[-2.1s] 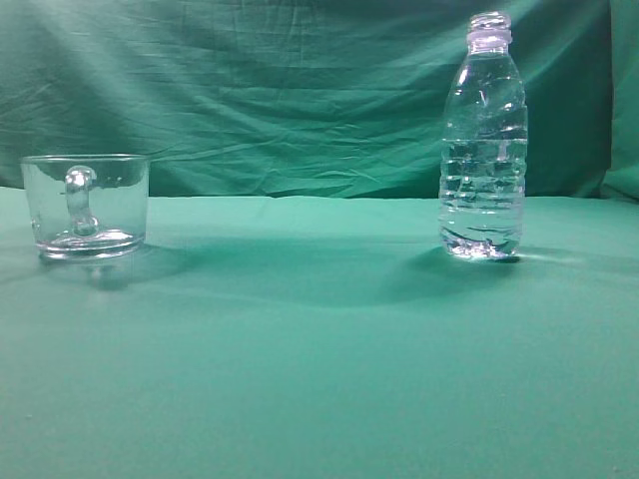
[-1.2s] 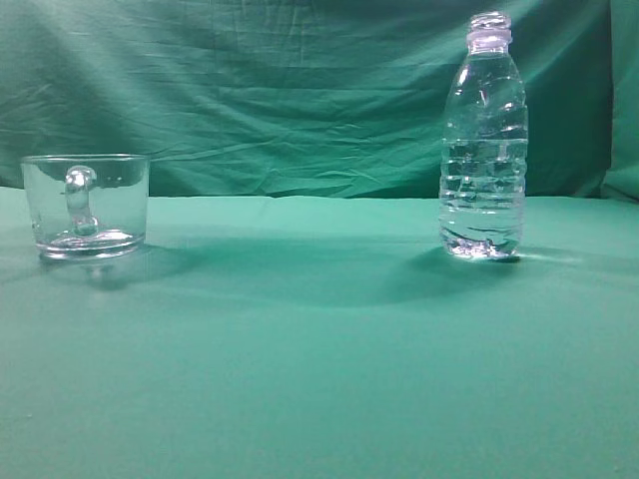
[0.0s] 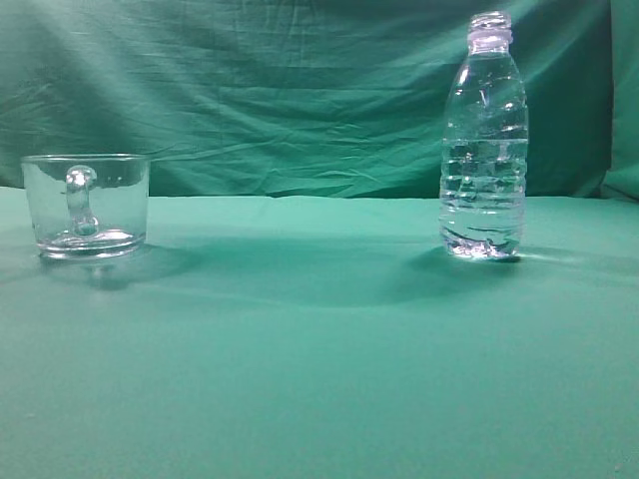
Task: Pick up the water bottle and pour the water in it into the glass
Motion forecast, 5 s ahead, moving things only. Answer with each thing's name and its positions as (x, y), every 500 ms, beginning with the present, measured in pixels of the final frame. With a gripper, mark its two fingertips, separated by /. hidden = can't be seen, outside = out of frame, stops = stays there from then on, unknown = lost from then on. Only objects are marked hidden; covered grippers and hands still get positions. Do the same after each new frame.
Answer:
clear plastic water bottle: (484, 142) (484, 142) (484, 142) (484, 142) (484, 142) (483, 143) (472, 112) (418, 9) (322, 5) (243, 69) (215, 102)
robot's right gripper: outside outside (552, 31)/(630, 49) (473, 117)/(542, 133) (430, 154)/(486, 163) (439, 165)/(471, 166) (440, 156)/(462, 157) (390, 19)/(410, 21) (301, 25)/(321, 20) (239, 105)/(255, 94) (208, 146)/(221, 130)

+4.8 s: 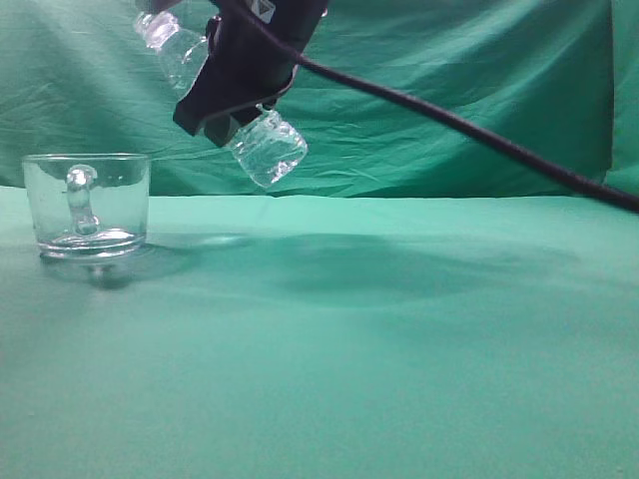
clear plastic water bottle: (221, 101) (209, 103) (203, 101) (204, 94) (206, 88) (209, 86) (209, 85) (212, 85) (213, 85) (213, 91) (213, 100)
robot's right gripper: (219, 132)/(234, 118) (210, 141)/(219, 123) (214, 131)/(218, 110) (219, 120)/(220, 97) (222, 116)/(219, 93) (227, 114)/(223, 92) (228, 114)/(224, 91) stops

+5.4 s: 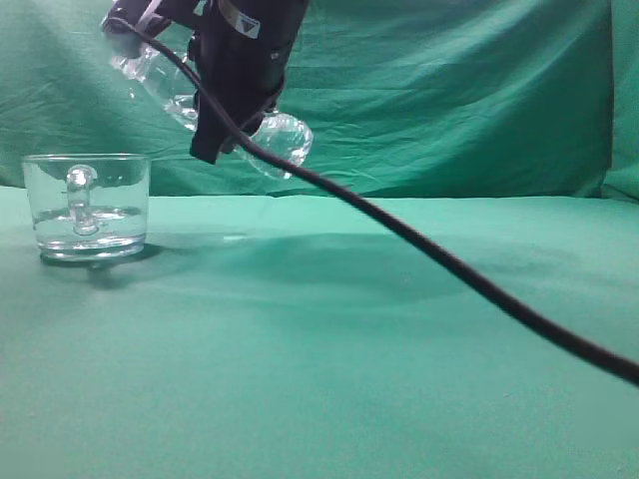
clear plastic water bottle: (213, 107) (292, 33) (408, 0) (506, 25) (518, 101) (520, 143) stops
robot's right gripper: (224, 139)/(231, 120) (223, 9)/(246, 5) outside (495, 35)/(512, 40) (477, 139)/(492, 142) (481, 169)/(496, 169) (468, 167)/(506, 167) outside outside stops

